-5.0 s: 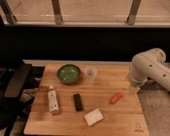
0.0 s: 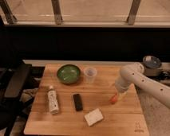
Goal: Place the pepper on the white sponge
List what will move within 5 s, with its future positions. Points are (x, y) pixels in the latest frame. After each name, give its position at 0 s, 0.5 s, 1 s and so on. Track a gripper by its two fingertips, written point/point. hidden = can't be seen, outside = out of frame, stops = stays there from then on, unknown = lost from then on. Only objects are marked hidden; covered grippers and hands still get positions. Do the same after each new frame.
red pepper: (116, 98) (116, 98) (116, 98) (116, 98) (116, 98) (115, 97) (114, 96) (114, 94) (113, 92) (113, 91) (112, 90)
robot's right gripper: (118, 101)/(111, 88) (117, 101)/(110, 89) (116, 101)/(109, 89) (116, 101)/(110, 89) (117, 103)/(111, 90) (119, 102)/(115, 93) (117, 100)/(114, 94) (116, 97)/(114, 93) (116, 96)/(114, 92) (116, 95)/(114, 91) (116, 94)/(114, 89)

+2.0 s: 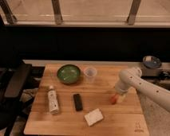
red pepper: (116, 98) (115, 97) (114, 96) (114, 94) (113, 92) (113, 91) (112, 90) (111, 92) (109, 94) (107, 97) (105, 99)
robot's right gripper: (117, 103)/(111, 90) (119, 102)/(115, 93) (117, 100)/(114, 94) (116, 97)/(114, 93) (116, 96)/(114, 92) (116, 95)/(114, 91) (116, 94)/(114, 89) (115, 93)/(113, 89) (115, 93)/(112, 89) (113, 95)/(110, 91) (112, 96)/(109, 92)

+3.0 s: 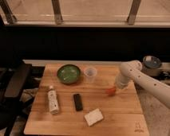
red pepper: (112, 90) (111, 92) (109, 94) (107, 97) (105, 99) (104, 101) (102, 103) (100, 105) (99, 107) (97, 109) (95, 111)
robot's right gripper: (116, 94)/(114, 89) (115, 93)/(113, 89) (115, 93)/(112, 89) (113, 95)/(110, 91) (112, 96)/(109, 92) (109, 98)/(106, 95) (105, 101)/(101, 98) (103, 103)/(99, 99) (100, 104)/(96, 101) (101, 107)/(96, 103) (100, 112)/(95, 108)

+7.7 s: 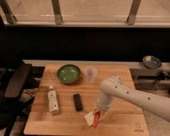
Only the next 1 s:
red pepper: (97, 120) (93, 116) (93, 116)
robot's right gripper: (104, 120)/(90, 113) (100, 116)/(91, 112) (99, 114)/(91, 110)

